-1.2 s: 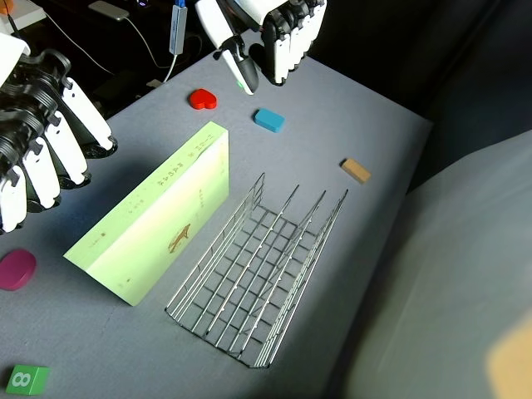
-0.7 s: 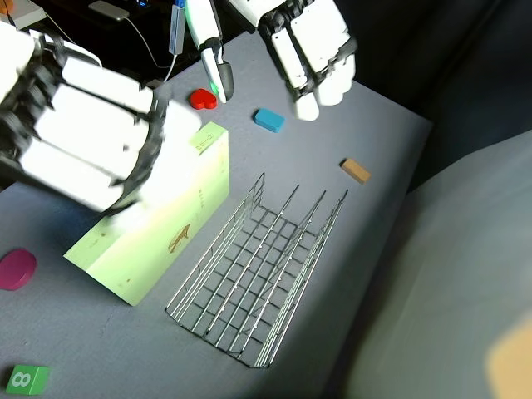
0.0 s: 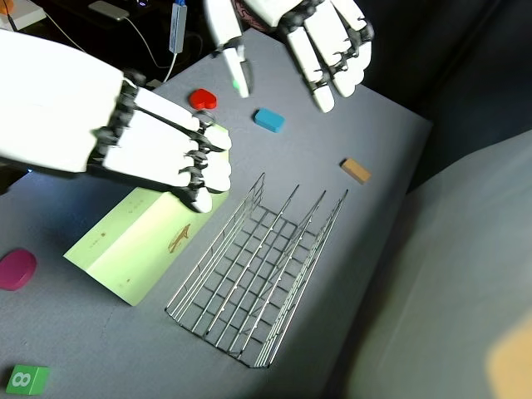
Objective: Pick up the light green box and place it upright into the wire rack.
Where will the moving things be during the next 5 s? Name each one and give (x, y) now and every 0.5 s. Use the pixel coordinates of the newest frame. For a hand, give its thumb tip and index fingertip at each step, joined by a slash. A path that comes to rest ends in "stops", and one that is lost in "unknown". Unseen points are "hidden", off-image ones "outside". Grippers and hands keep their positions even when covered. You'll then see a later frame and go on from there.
light green box: (154, 213) (154, 213) (154, 213) (154, 213) (148, 213) (148, 196) (178, 179) (204, 180) (214, 198) (220, 217) (224, 232)
left robot hand: (112, 133)/(226, 141) (125, 151)/(236, 164) (135, 165)/(235, 179) (141, 173)/(214, 183) (141, 175)/(201, 186) (141, 150)/(212, 159) (171, 118)/(255, 123) (199, 116)/(280, 122) (209, 140)/(284, 149) (214, 167)/(283, 175) (217, 190)/(280, 195)
right robot hand: (246, 96)/(327, 111) (268, 87)/(347, 98) (281, 82)/(358, 91) (280, 82)/(356, 93) (279, 81)/(353, 93) (279, 80)/(353, 92) (279, 79)/(354, 90) (278, 79)/(353, 91) (277, 79)/(351, 93) (274, 80)/(347, 94) (270, 82)/(343, 96)

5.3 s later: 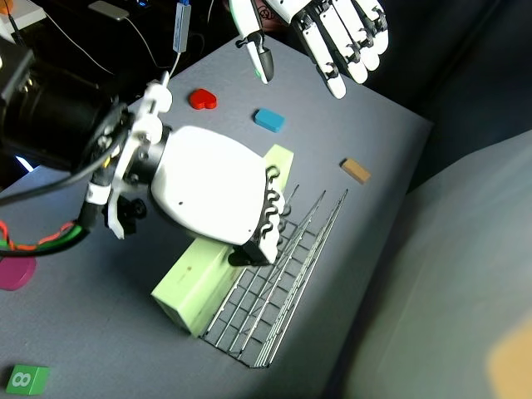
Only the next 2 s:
left robot hand: (219, 204)/(278, 208) (205, 195)/(283, 203) (190, 186)/(287, 198) (164, 178)/(271, 195) (91, 172)/(172, 197)
right robot hand: (267, 82)/(341, 97) (247, 93)/(322, 112) (228, 103)/(303, 126) (212, 112)/(283, 135) (210, 112)/(258, 125)

